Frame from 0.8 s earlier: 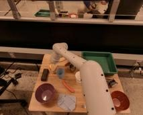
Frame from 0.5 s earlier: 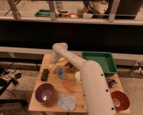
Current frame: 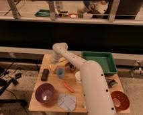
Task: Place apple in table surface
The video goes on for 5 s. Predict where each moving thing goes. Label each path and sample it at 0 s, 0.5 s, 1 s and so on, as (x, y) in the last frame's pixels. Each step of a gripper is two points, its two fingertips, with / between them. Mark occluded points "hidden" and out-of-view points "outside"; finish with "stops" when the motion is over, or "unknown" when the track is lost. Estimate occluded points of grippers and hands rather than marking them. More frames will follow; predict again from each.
robot's right gripper: (51, 70)/(49, 64) (51, 70)/(49, 64) (51, 70)/(49, 64) (51, 70)/(49, 64) (51, 70)/(49, 65) (51, 71)/(49, 64) (52, 72)/(49, 62) stops

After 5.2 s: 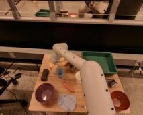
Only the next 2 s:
robot's right gripper: (52, 72)/(49, 62) (52, 72)/(49, 61) (52, 70)/(48, 59) stops

